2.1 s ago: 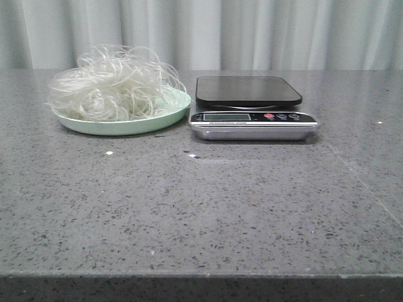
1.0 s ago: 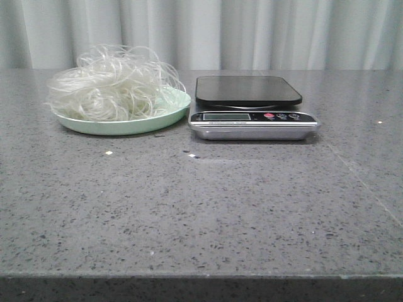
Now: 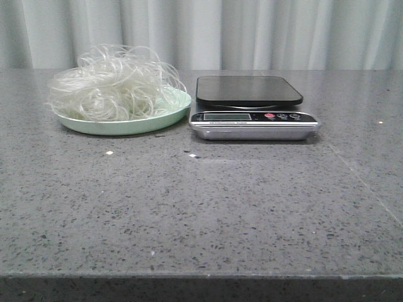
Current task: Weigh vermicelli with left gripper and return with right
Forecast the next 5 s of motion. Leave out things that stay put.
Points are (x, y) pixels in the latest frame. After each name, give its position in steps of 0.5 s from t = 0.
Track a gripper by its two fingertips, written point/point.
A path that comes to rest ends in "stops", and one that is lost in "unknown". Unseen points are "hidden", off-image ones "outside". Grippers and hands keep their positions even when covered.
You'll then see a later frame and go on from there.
white vermicelli bundle: (115, 86) (115, 86) (115, 86) (115, 86) (115, 88) (141, 42) (177, 40) (214, 51) (251, 62) (258, 64) (258, 64)
left gripper: outside outside outside (84, 42)/(129, 52) (94, 80)/(129, 91) (128, 24)/(152, 29) outside outside outside outside outside

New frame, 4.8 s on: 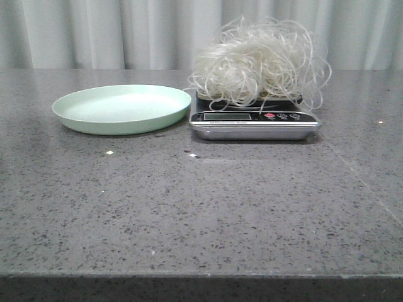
white vermicelli bundle: (258, 64) (258, 64) (258, 64) (258, 64) (258, 64) (258, 64) (258, 64) (254, 70) (253, 66) (148, 22) (128, 75)
right gripper: outside outside outside outside outside outside (248, 26)/(291, 20) (238, 59)/(275, 51) (239, 52)/(267, 44) outside (96, 82)/(147, 72)

